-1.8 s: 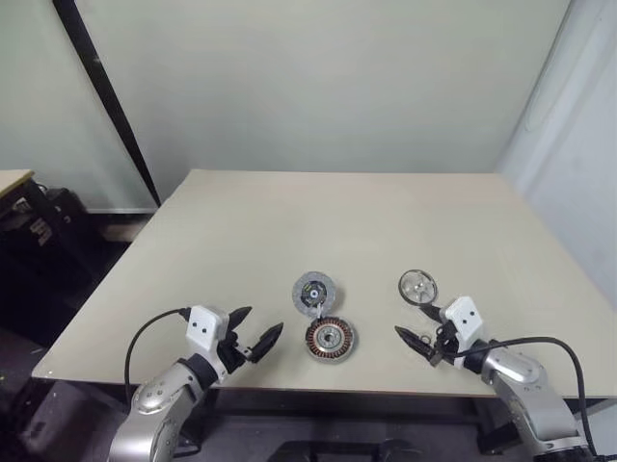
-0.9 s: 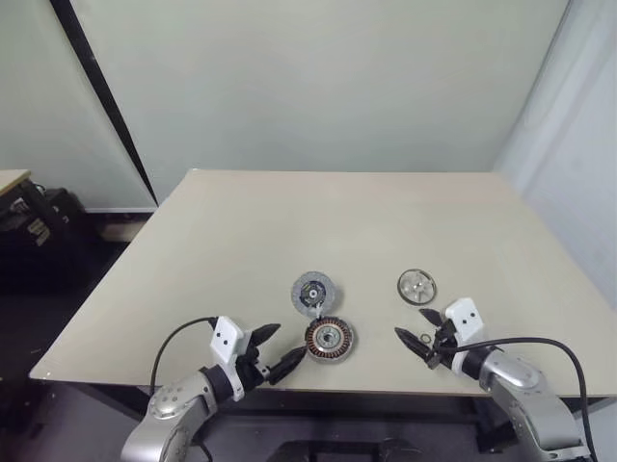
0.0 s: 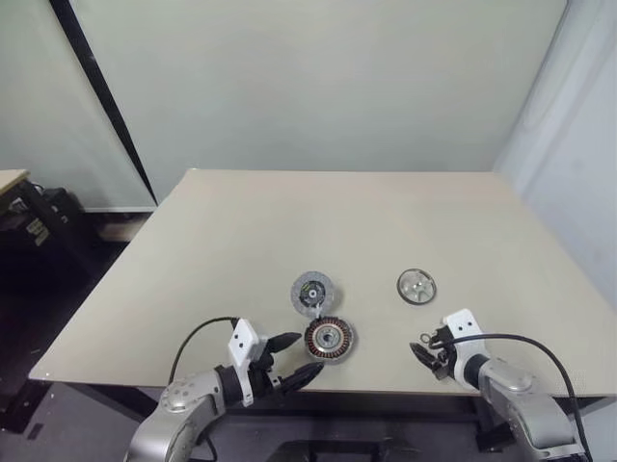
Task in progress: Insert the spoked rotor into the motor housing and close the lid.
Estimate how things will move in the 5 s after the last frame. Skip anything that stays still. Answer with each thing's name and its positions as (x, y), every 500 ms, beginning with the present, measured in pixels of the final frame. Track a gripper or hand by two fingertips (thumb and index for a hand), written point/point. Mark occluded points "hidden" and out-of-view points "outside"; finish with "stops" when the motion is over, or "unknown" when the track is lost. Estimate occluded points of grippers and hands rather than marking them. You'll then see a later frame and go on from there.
small black ring: (425, 339) (425, 339) (389, 324) (347, 318) (329, 335) (326, 338) stops
left gripper: (302, 335)/(324, 363) (301, 334)/(324, 363) (288, 330)/(311, 357) (279, 329)/(302, 354) (277, 332)/(300, 359) stops
right gripper: (410, 344)/(433, 331) (420, 342)/(426, 336) (384, 327)/(390, 320) (343, 321)/(349, 314) (325, 337)/(331, 331) (322, 340)/(328, 334) stops

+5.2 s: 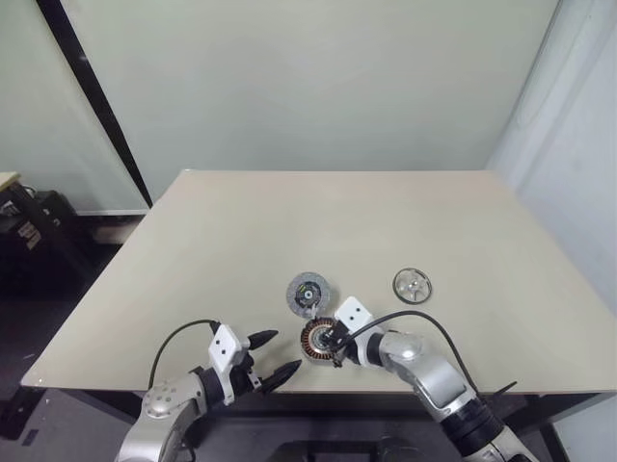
right gripper: (320, 340)/(326, 333) (319, 340)/(325, 333) (319, 341)/(325, 334) (316, 344)/(327, 331) (313, 346)/(330, 328) (321, 339)/(326, 332) (321, 338)/(325, 333) (323, 337)/(327, 331) (325, 335)/(329, 328) (325, 334)/(330, 324) (333, 325)/(349, 310)

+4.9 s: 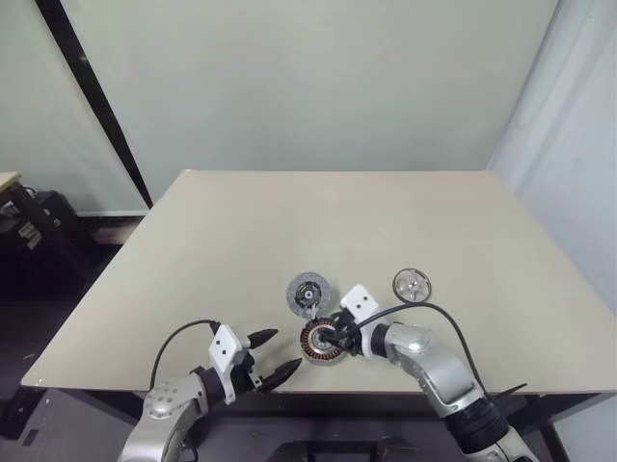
spoked metal rotor: (412, 286) (412, 286) (412, 286) (409, 284) (404, 283) (396, 280) (368, 300) (339, 319) (315, 335) (321, 338) (323, 339)
left gripper: (279, 330)/(302, 359) (289, 318)/(312, 349) (293, 317)/(315, 349) (291, 322)/(312, 355) (291, 322)/(312, 355) (291, 321)/(313, 354) (283, 323)/(306, 354) (275, 325)/(298, 354) stops
right gripper: (318, 333)/(331, 317) (394, 291)/(420, 281) (405, 291)/(408, 280) (401, 285)/(403, 278) (403, 285)/(405, 278) (403, 282)/(405, 275) (376, 300)/(377, 293) (349, 318)/(350, 311) (327, 331)/(326, 324) (332, 326)/(329, 317) (325, 323)/(323, 315)
human hand: outside outside (36, 338)/(19, 364) (4, 294)/(31, 350) (16, 296)/(35, 351) outside outside outside outside outside outside

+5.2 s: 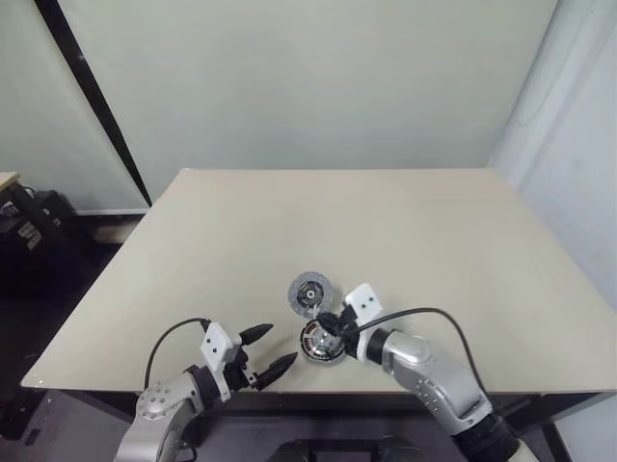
spoked metal rotor: (323, 339) (323, 339) (323, 339) (323, 339) (323, 339) (323, 338) (322, 335) (314, 333) stops
motor housing with copper coils: (324, 341) (324, 341) (324, 341) (324, 341) (324, 341) (324, 340) (323, 337) (314, 335) stops
round grey motor lid: (309, 295) (309, 295) (309, 295) (309, 295) (309, 295) (311, 294) (323, 290) (334, 293) (322, 290) (323, 290) (330, 291)
left gripper: (273, 324)/(298, 352) (273, 324)/(298, 352) (273, 341)/(276, 345) (262, 350)/(264, 353) (263, 355)/(265, 358) (265, 354)/(267, 357) stops
right gripper: (319, 323)/(317, 316) (323, 339)/(328, 334) (334, 350)/(343, 321) (345, 361)/(348, 326) (336, 363)/(342, 326) (331, 362)/(338, 323) (322, 359)/(331, 318) (306, 355)/(324, 315) (312, 359)/(324, 315) (320, 359)/(326, 316) (321, 357)/(326, 315)

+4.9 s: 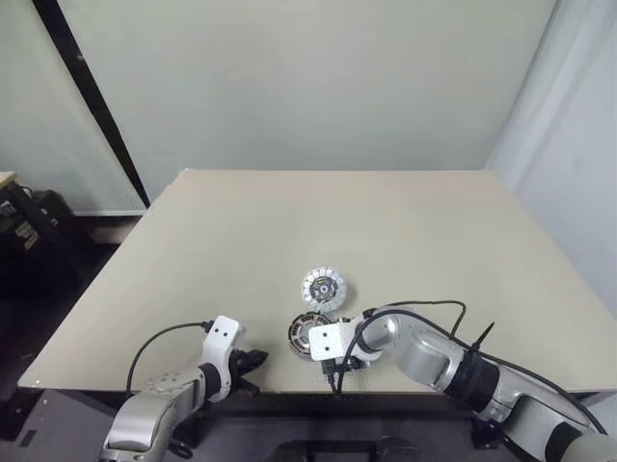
round grey motor lid: (324, 290) (353, 296) (359, 316) (360, 316) (360, 316) (360, 316) (332, 334) (319, 344) (317, 344) (317, 344) (314, 338)
left gripper: (267, 351)/(269, 354) (267, 351)/(269, 354) (268, 349)/(270, 352) (267, 349)/(269, 352) (268, 348)/(270, 351) (271, 345)/(273, 347) (271, 347)/(273, 350) (272, 349)/(274, 352) (276, 352)/(278, 355) (281, 358)/(283, 361) (281, 355)/(283, 358)
right gripper: (321, 358)/(327, 317) (320, 350)/(322, 311) (312, 363)/(317, 322) (312, 361)/(317, 320) (326, 351)/(329, 316) (386, 289)/(389, 269) (337, 322)/(340, 304) (319, 344)/(323, 319) (327, 355)/(333, 317) (313, 356)/(321, 320) (308, 347)/(319, 317)

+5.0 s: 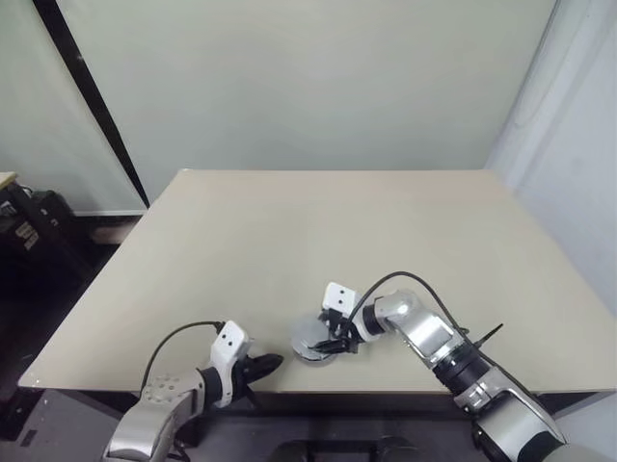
motor housing with copper coils: (315, 343) (315, 343) (319, 342) (327, 340) (329, 340) (321, 343) (318, 344) (317, 344) (316, 344) (315, 344) (310, 343)
round grey motor lid: (314, 338) (314, 339) (319, 339) (327, 336) (329, 336) (321, 340) (318, 341) (317, 341) (316, 341) (315, 341) (310, 340)
left gripper: (281, 355)/(283, 358) (284, 353)/(286, 356) (293, 345)/(295, 348) (301, 338)/(303, 342) (306, 327)/(308, 330) (320, 324)/(322, 328) (322, 325)/(324, 329) (320, 325)/(322, 329) (319, 325)/(321, 329) (317, 325)/(319, 329) (312, 322)/(313, 326)
right gripper: (308, 347)/(319, 317) (308, 350)/(319, 318) (312, 350)/(323, 319) (321, 347)/(332, 316) (323, 347)/(332, 316) (317, 351)/(326, 319) (313, 355)/(322, 317) (315, 347)/(324, 318) (320, 340)/(323, 330) stops

